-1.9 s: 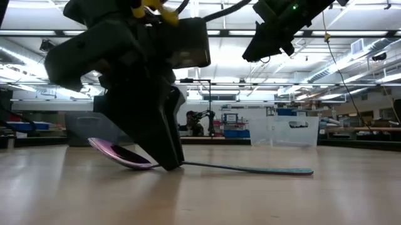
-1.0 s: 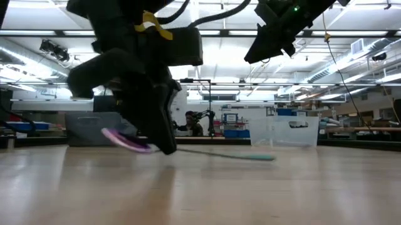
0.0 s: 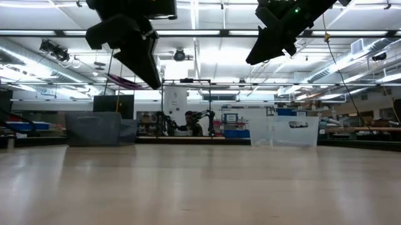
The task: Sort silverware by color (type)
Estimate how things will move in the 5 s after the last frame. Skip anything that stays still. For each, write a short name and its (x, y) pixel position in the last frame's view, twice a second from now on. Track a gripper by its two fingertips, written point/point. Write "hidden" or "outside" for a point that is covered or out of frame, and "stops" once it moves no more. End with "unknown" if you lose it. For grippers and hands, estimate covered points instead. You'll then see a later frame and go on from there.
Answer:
iridescent metal spoon: (168, 85) (164, 59) (158, 40) (153, 40) (148, 50) (142, 56) (136, 62) (130, 94) (122, 116) (123, 104) (126, 99)
robot's left gripper: (158, 88)/(158, 88) (157, 64)/(157, 64) (156, 36)/(157, 35) (150, 43)/(150, 43) (146, 52)/(146, 52) (138, 59)/(138, 59) (133, 63)/(134, 63) (128, 92)/(128, 93) (117, 116)/(118, 116) (118, 106)/(118, 106) (120, 100)/(120, 100)

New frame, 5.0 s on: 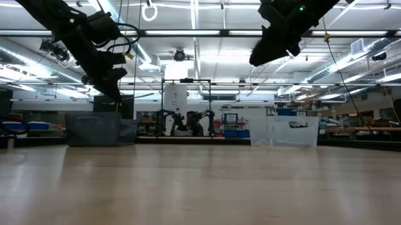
iridescent metal spoon: (126, 99) (118, 103) (112, 111) (108, 116) hidden hidden hidden hidden hidden hidden hidden
robot's left gripper: (120, 100)/(120, 100) (112, 105)/(112, 105) (106, 113)/(106, 113) (100, 119)/(100, 119) (97, 120)/(99, 121) (102, 117)/(107, 117) (117, 98)/(120, 96) (119, 72)/(120, 69) (115, 59)/(114, 57) (111, 56)/(110, 55) (110, 78)/(110, 78)
robot's right gripper: (251, 63)/(254, 65) (251, 63)/(255, 65) (251, 63)/(255, 65) (251, 63)/(255, 65) (251, 62)/(254, 64) (251, 62)/(254, 64) (255, 62)/(257, 64) (263, 64)/(264, 65) (276, 62)/(276, 63) (287, 51)/(287, 51) (297, 46)/(297, 47)

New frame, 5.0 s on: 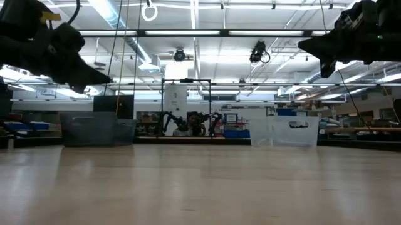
robot's left gripper: (110, 78)/(110, 78) (114, 82)/(113, 81) (114, 79)/(114, 78) (116, 71)/(116, 70) stops
robot's right gripper: (297, 46)/(297, 47) (309, 43)/(309, 44) (309, 47)/(309, 48) stops

